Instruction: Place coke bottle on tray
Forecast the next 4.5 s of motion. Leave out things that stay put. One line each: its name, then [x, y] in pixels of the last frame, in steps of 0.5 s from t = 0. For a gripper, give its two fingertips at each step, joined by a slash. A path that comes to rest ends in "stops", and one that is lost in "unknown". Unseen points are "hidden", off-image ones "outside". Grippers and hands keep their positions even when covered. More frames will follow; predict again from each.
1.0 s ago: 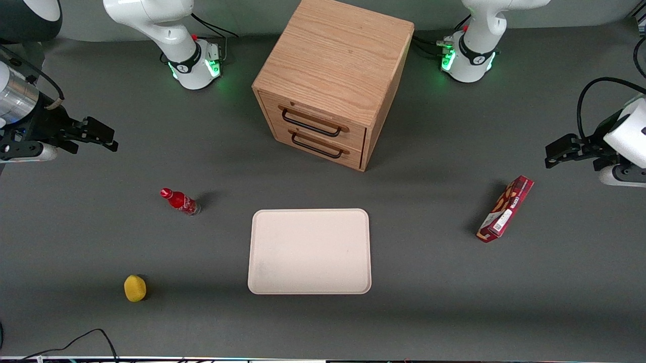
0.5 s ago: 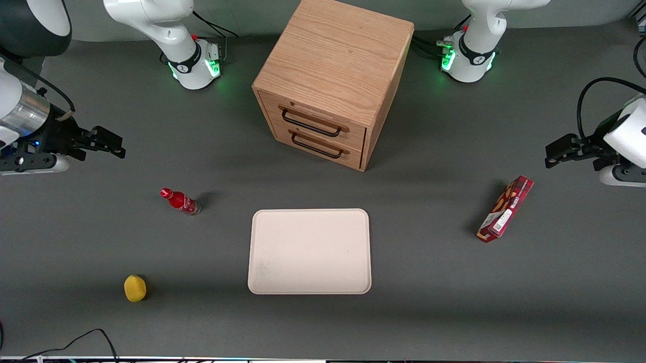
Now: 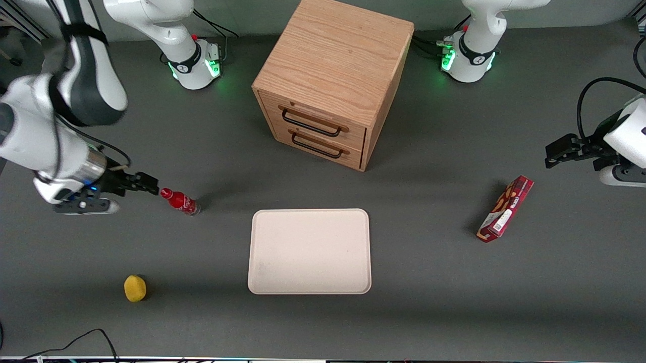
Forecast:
red coke bottle: [182, 202] [182, 202] [182, 202] [173, 196] [136, 184] [193, 224] [255, 267] [257, 271] stops
left gripper: [158, 193]/[157, 180] [174, 196]/[175, 186] [177, 196]/[178, 186] [165, 190]/[164, 179] [119, 178]/[116, 166] [184, 219]/[184, 207] [256, 262]/[258, 250] [261, 266]/[263, 255] [232, 240]/[234, 228] [200, 212]/[202, 200]

